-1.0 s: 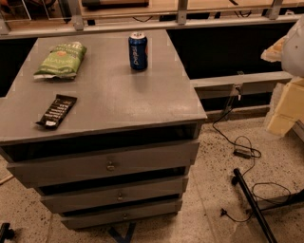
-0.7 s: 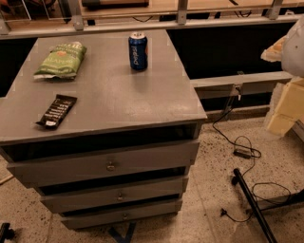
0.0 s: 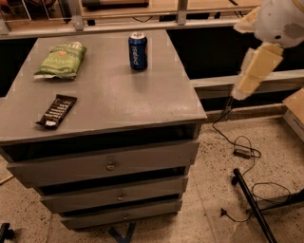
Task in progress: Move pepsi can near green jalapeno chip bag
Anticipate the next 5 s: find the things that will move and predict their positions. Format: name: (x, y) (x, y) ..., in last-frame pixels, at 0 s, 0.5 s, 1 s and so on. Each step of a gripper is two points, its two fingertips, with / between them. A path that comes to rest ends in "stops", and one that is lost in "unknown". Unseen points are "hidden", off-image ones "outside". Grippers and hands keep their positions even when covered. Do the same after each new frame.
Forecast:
blue pepsi can: (138, 51) (138, 51) (138, 51) (138, 51) (138, 51) (138, 51) (130, 56) (127, 55) (123, 56) (118, 51) (106, 47)
robot gripper: (237, 96)/(235, 28) (201, 73)/(200, 17) (175, 58)/(172, 11) (157, 56)/(158, 13) (144, 56)/(148, 17) (138, 61)/(142, 27) (129, 60)/(132, 42) (126, 58)/(129, 42) (122, 59)/(126, 43) (117, 55)/(121, 40) (105, 50)/(109, 36)

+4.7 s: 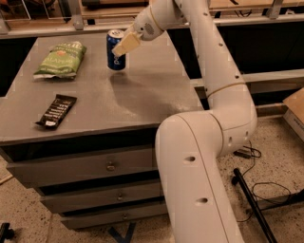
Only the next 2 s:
blue pepsi can: (116, 50) (102, 46) (94, 47) (91, 50) (89, 50)
robot gripper: (115, 53)/(120, 38) (100, 49)/(104, 35) (92, 50)/(96, 36) (88, 55)/(93, 38) (84, 60)/(92, 35)

